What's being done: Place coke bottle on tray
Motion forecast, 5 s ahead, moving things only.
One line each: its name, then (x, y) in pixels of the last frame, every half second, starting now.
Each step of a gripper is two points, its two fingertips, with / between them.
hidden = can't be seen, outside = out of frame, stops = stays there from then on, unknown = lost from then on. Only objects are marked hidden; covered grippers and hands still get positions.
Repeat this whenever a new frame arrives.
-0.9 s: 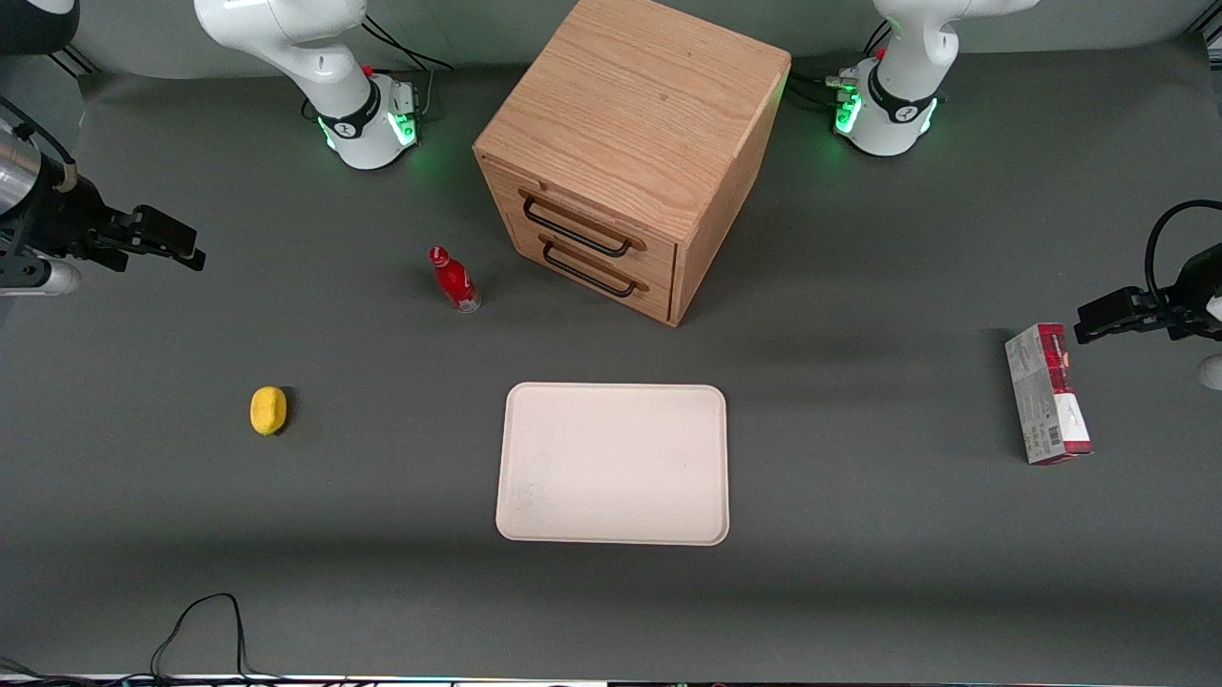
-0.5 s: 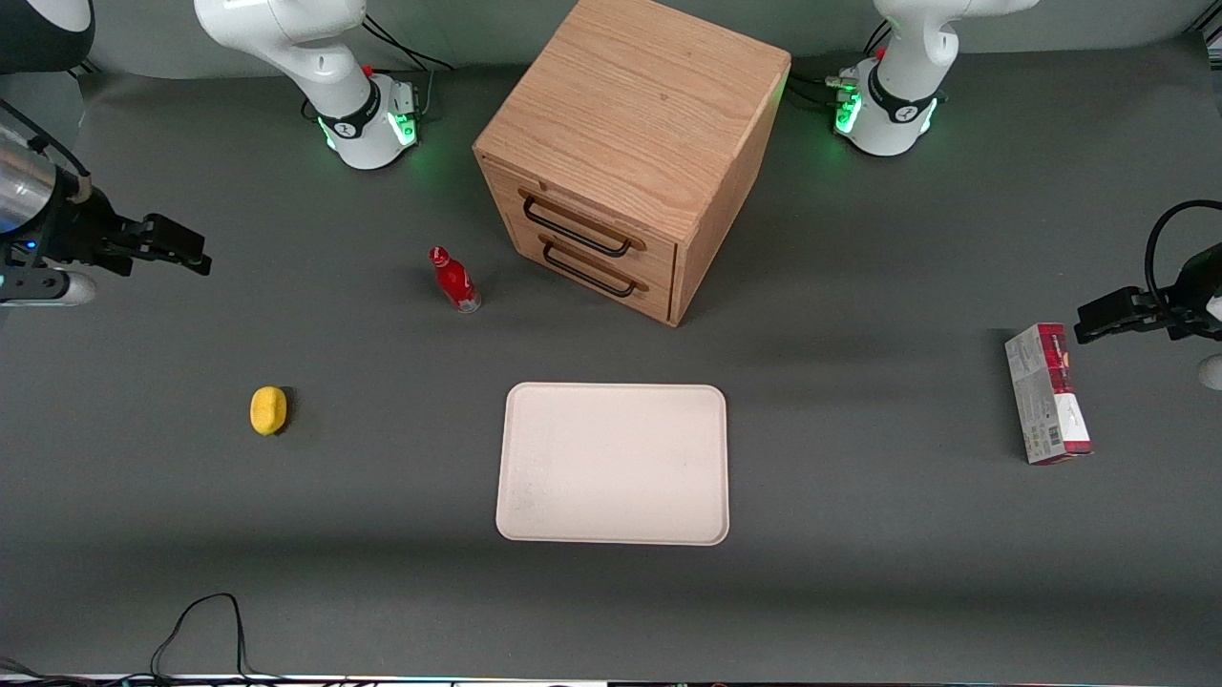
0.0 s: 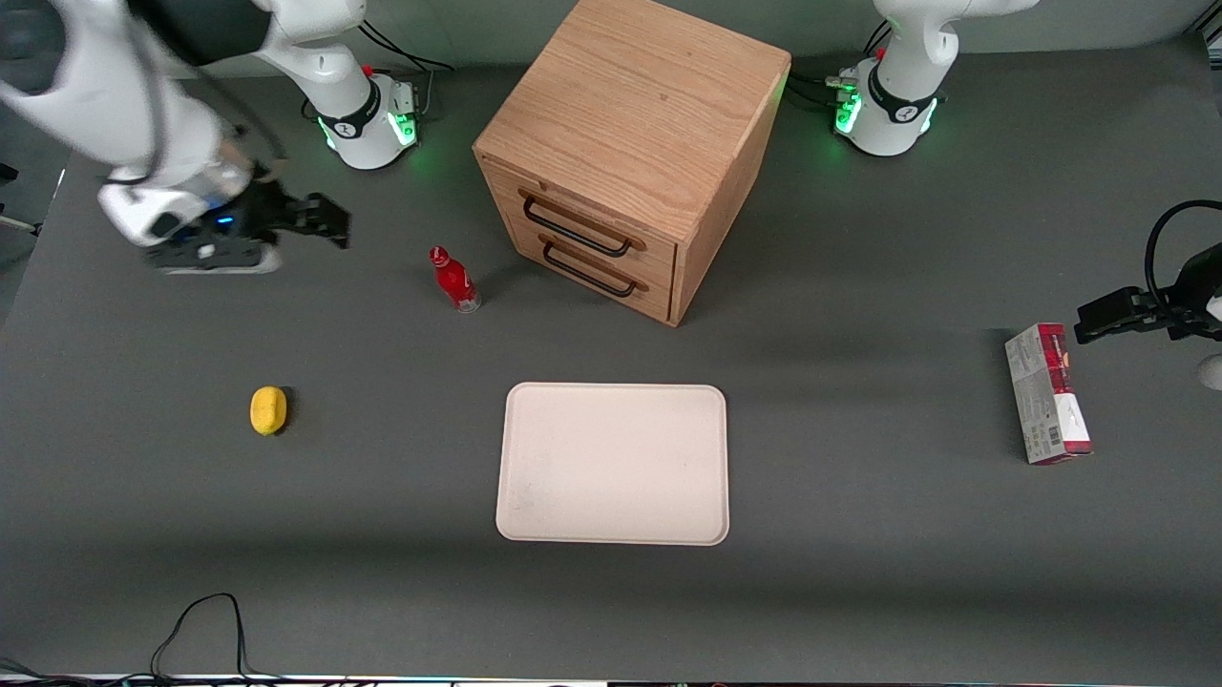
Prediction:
red coke bottle: (454, 281) (454, 281) (454, 281) (455, 281) (458, 281) (447, 284) (419, 335) (440, 411) (489, 477) (499, 486) (509, 494)
left gripper: (346, 216)/(348, 242) (405, 220)/(409, 248) (462, 225)/(470, 254) (459, 236)/(466, 263) (453, 247)/(452, 263) (442, 250)/(438, 269) (410, 303)/(405, 324) (435, 385)/(427, 407) (493, 455)/(481, 479) (505, 462)/(490, 489) (516, 469)/(498, 499)

